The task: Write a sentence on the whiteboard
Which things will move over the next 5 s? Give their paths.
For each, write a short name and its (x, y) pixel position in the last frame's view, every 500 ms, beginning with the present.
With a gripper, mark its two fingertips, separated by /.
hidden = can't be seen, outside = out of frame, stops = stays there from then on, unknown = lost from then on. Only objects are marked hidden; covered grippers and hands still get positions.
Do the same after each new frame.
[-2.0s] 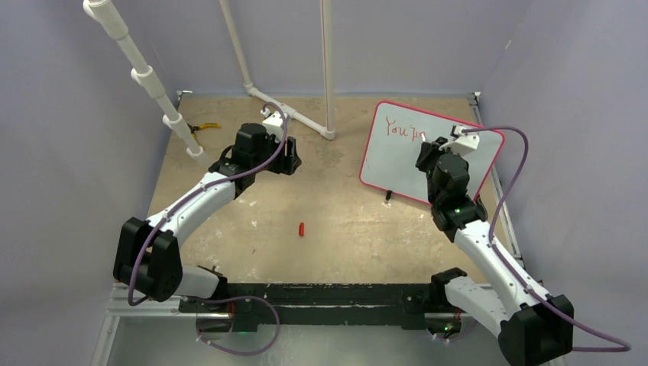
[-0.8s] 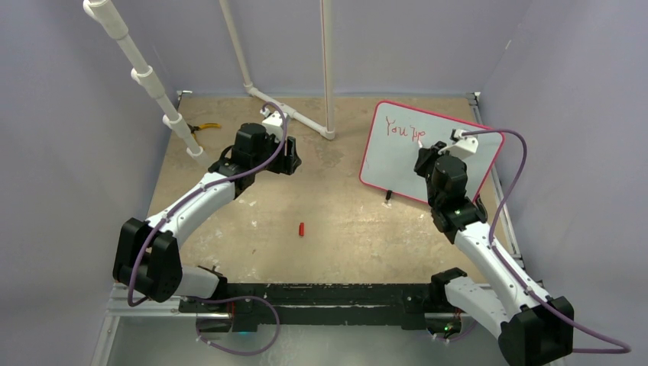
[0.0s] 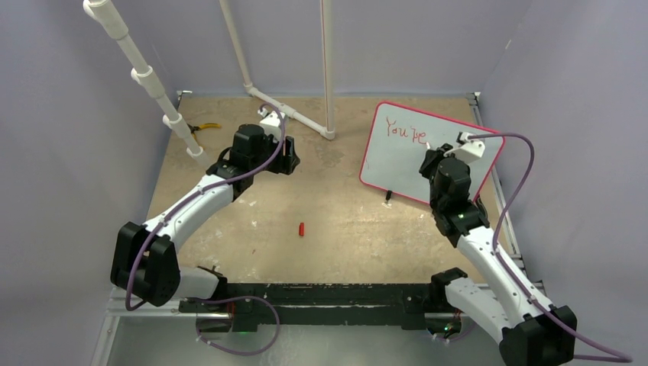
white marker with red tip: (429, 152) (433, 151) (435, 153) (442, 151) stops
robot's right gripper: (431, 150)/(433, 151) (435, 150)/(437, 150) (436, 153)/(438, 154) (448, 148)/(450, 149) stops

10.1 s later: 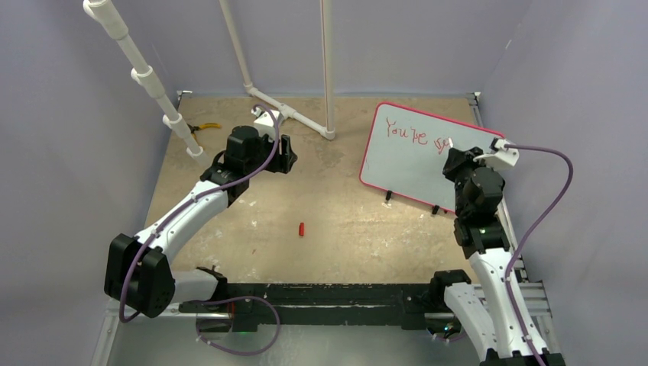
white marker with red tip: (452, 150) (451, 154) (451, 157) (451, 157) (454, 157) (454, 158) (452, 159) (451, 160) (456, 160) stops
robot's right gripper: (455, 149)/(456, 149) (453, 154)/(454, 155) (453, 156)/(454, 157) (454, 155)/(456, 156) (455, 157)/(457, 158) (457, 155)/(459, 156) (453, 155)/(454, 156) (453, 159)/(454, 160) (461, 159)/(462, 160) stops

